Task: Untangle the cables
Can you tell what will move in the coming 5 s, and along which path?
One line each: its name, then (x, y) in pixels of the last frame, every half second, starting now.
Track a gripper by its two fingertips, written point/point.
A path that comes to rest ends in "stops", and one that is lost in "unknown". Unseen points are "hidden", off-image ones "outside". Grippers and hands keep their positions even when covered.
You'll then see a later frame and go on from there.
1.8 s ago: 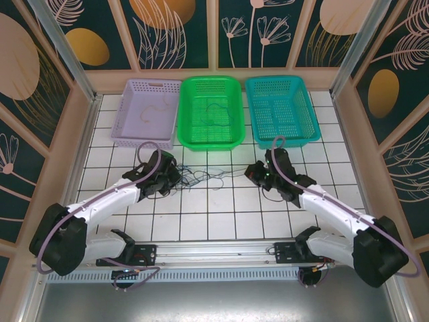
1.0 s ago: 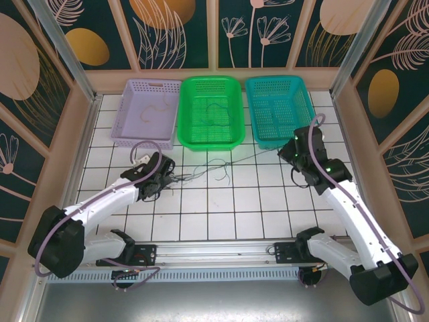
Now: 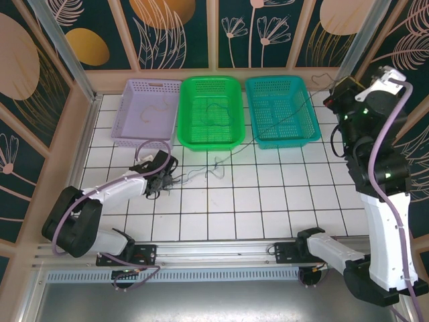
black cable: (265, 131) (316, 111) (308, 127) (253, 142) (238, 157) (234, 161) (234, 161) (236, 162) (233, 157) stops
blue cable: (200, 172) (182, 174) stops
robot's left gripper: (157, 181)/(158, 181) (152, 180)/(152, 180) (159, 155)/(171, 147) (189, 101)/(197, 94) (222, 114)/(228, 106) (235, 123)/(240, 116) (238, 127)/(242, 122) (239, 106)/(239, 105) (241, 103)/(241, 103) (239, 112)/(239, 111) (242, 106)/(242, 105)
robot's right gripper: (349, 80)/(349, 80) (348, 60)/(348, 60) (322, 58)/(322, 58) (275, 98)/(276, 98) (262, 107)/(262, 107) (262, 106)/(263, 106) (261, 106)/(261, 106) (259, 120)/(264, 117) (263, 119)/(279, 110) (257, 113)/(265, 118) (250, 134)/(265, 123)

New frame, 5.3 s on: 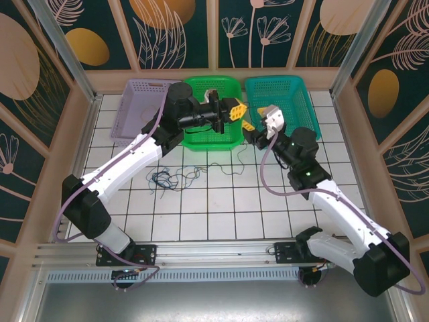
black cable: (233, 160) (234, 159) (249, 133) (270, 99) (283, 86) (289, 94) (288, 93) (282, 116) (280, 121) stops
robot's left gripper: (245, 107)/(245, 106) (247, 107)/(247, 105) (206, 116)/(206, 103) (180, 189)/(184, 183) (187, 175)/(191, 170) (193, 171)/(197, 166) (195, 172)/(199, 168) (197, 171)/(202, 166) (201, 164)/(205, 159) (211, 160)/(217, 157) (218, 158)/(223, 155)
robot's right gripper: (244, 121)/(258, 111) (247, 103)/(247, 102) (281, 55)/(282, 55) (294, 6)/(294, 6) outside outside outside (293, 64)/(298, 68) (286, 70)/(295, 76) (278, 152)/(289, 157) (281, 157)/(289, 160)

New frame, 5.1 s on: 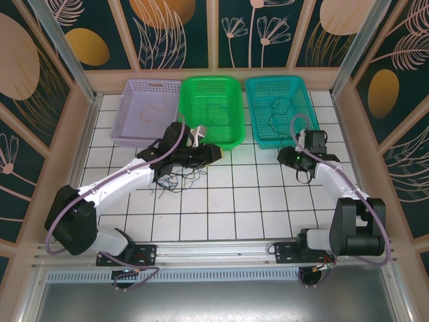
black cable: (179, 178) (179, 178) (179, 178) (179, 178) (179, 178) (179, 178) (180, 178) (180, 178) (198, 174) (217, 169) (232, 166)
black cable: (168, 182) (168, 182) (168, 182) (168, 182) (168, 182) (168, 182) (167, 181) (166, 180) (175, 179) (183, 177) (191, 176)
blue cable: (165, 182) (165, 182) (165, 182) (165, 182) (165, 182) (165, 181) (165, 181) (165, 180) (173, 179) (180, 178) (187, 178)
robot's left gripper: (218, 158)/(223, 155) (218, 157)/(223, 154) (217, 154)/(221, 151) (209, 152)/(215, 148) (165, 170)/(174, 159) (154, 188)/(163, 177) (156, 187)/(165, 178) (157, 183)/(159, 181) (161, 175)/(162, 175) (157, 178)/(158, 178) (151, 177)/(158, 170)
robot's right gripper: (281, 156)/(288, 159) (287, 141)/(287, 141) (289, 111)/(290, 111) (277, 112)/(287, 117) (245, 126)/(255, 126) (207, 175)/(216, 179) (202, 169)/(205, 179) (208, 169)/(208, 169) (264, 153)/(264, 153) (289, 139)/(290, 139) (300, 130)/(300, 130)

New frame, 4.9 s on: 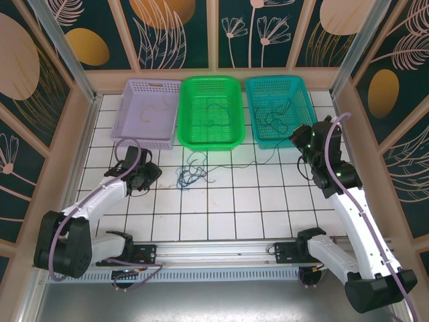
black cable: (231, 166) (233, 167) (246, 158) (292, 124) (275, 109) (287, 100) (291, 100) (286, 105) (280, 110) (275, 112) (275, 112)
black cable: (190, 176) (192, 176) (187, 176) (172, 175) stops
blue cable: (190, 173) (192, 173) (189, 173) (176, 171) stops
blue cable: (186, 178) (188, 179) (184, 180) (169, 179) stops
robot's left gripper: (150, 179)/(157, 173) (175, 184)/(186, 175) (177, 182)/(177, 182) (158, 184)/(158, 184) (170, 154)/(180, 148) (175, 143)/(183, 138) (183, 142)/(190, 137) (182, 143)/(189, 138) (180, 145)/(188, 139) (154, 175)/(165, 166) (161, 183)/(162, 183)
robot's right gripper: (300, 130)/(300, 130) (299, 130)/(300, 130) (305, 114)/(305, 114) (336, 57)/(336, 57) (316, 44)/(317, 44) (293, 34)/(293, 34) (311, 9)/(311, 9) (307, 34)/(307, 34) (286, 74)/(296, 78) (253, 105)/(263, 107) (213, 171)/(222, 172)

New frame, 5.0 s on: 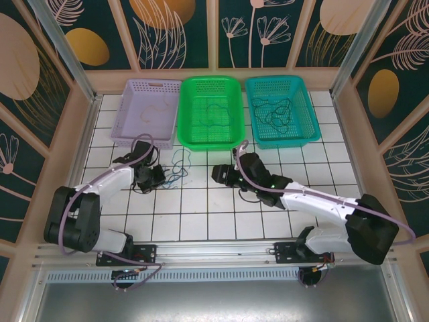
black cable: (174, 175) (201, 176) (206, 178) (210, 179) (214, 180) (216, 182) (217, 185) stops
blue cable: (176, 171) (200, 177) (205, 176) (210, 175) (214, 174) (215, 156) (215, 138) (215, 122) (215, 109) (215, 96) (214, 97)
blue cable: (170, 178) (199, 182) (204, 183) (209, 183) stops
robot's left gripper: (161, 183)/(162, 183) (201, 173)/(201, 172) (214, 155)/(214, 155) (218, 156)/(218, 156) (219, 160)/(219, 160) (220, 156)/(221, 156) (223, 128)/(223, 128) (212, 91)/(212, 91) (207, 95)/(207, 95) (212, 72)/(212, 71) (216, 62)/(216, 61)
robot's right gripper: (213, 171)/(223, 172) (219, 164)/(229, 172) (226, 166)/(231, 179) (222, 156)/(228, 169) (218, 160)/(224, 168) (209, 167)/(215, 175) (204, 182)/(208, 187) (224, 174)/(226, 175) (235, 148)/(243, 151) (233, 117)/(245, 118) (262, 111)/(273, 113)

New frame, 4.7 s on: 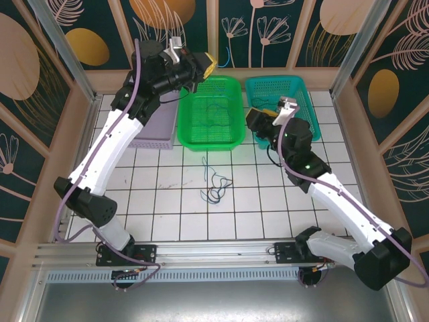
black cable: (219, 188) (219, 188) (219, 188) (219, 188) (219, 188) (219, 188) (219, 188) (219, 188) (219, 188) (238, 184) (266, 190)
blue cable: (214, 91) (214, 102) (213, 113) stops
blue cable: (211, 185) (211, 185) (211, 185) (211, 185) (211, 185) (211, 185) (211, 187) (212, 190) (212, 190) (224, 171) (229, 152)
robot's left gripper: (214, 61)/(214, 60) (216, 72)/(216, 71) (212, 85)/(215, 70) (189, 119)/(195, 109) (200, 172)/(206, 161) (206, 168)/(210, 162) (206, 170)/(211, 164) (208, 170)/(211, 168) (210, 169)/(210, 168) (191, 148)/(191, 148) (180, 109)/(181, 108)
robot's right gripper: (251, 109)/(263, 111) (263, 118)/(274, 121) (262, 124)/(272, 128) (248, 148)/(258, 150) (242, 181)/(251, 184) (240, 182)/(249, 186) (234, 184)/(240, 189) (228, 177)/(234, 182) (226, 181)/(228, 183) (247, 175)/(248, 175) (276, 182)/(277, 182)

